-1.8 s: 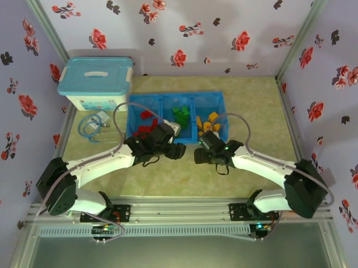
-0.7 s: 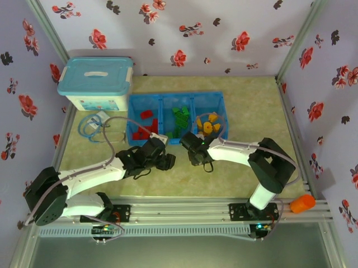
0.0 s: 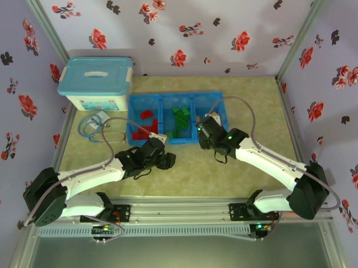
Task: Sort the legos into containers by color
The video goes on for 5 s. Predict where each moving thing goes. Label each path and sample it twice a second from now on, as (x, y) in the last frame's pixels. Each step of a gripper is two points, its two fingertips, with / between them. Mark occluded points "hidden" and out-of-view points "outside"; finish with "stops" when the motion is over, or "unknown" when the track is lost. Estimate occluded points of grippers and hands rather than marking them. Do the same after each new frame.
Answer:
robot's left gripper: (160, 153)/(173, 157) (159, 154)/(173, 157) (153, 151)/(167, 153) (141, 146)/(155, 146) (122, 137)/(135, 133) (125, 136)/(135, 133) (128, 133)/(137, 130) (132, 125)/(141, 122) (116, 120)/(132, 115) (93, 137)/(111, 132) (89, 142)/(107, 137)
robot's right gripper: (205, 138)/(210, 138) (208, 124)/(214, 125) (204, 119)/(219, 119) (211, 117)/(226, 118) (221, 124)/(235, 126) (223, 126)/(233, 128) (226, 130)/(233, 132) (228, 131)/(236, 134) (231, 121)/(250, 127) (246, 131)/(268, 137) (250, 140)/(271, 147)

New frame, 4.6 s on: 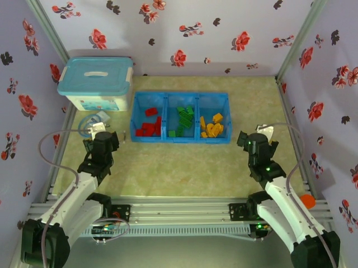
robot's left gripper: (91, 138)/(109, 133) (89, 146)/(107, 141) (85, 145)/(106, 138) (84, 141)/(105, 134) (84, 139)/(104, 131) (80, 140)/(99, 130) (83, 137)/(102, 128) (99, 130)/(119, 128) (95, 126)/(115, 124) stops
robot's right gripper: (247, 133)/(268, 139) (250, 143)/(271, 149) (251, 139)/(272, 146) (250, 133)/(271, 139) (253, 130)/(273, 138) (257, 128)/(276, 138) (254, 127)/(273, 136) (240, 128)/(260, 131) (248, 117)/(267, 123) (248, 121)/(267, 127) (248, 121)/(267, 127)

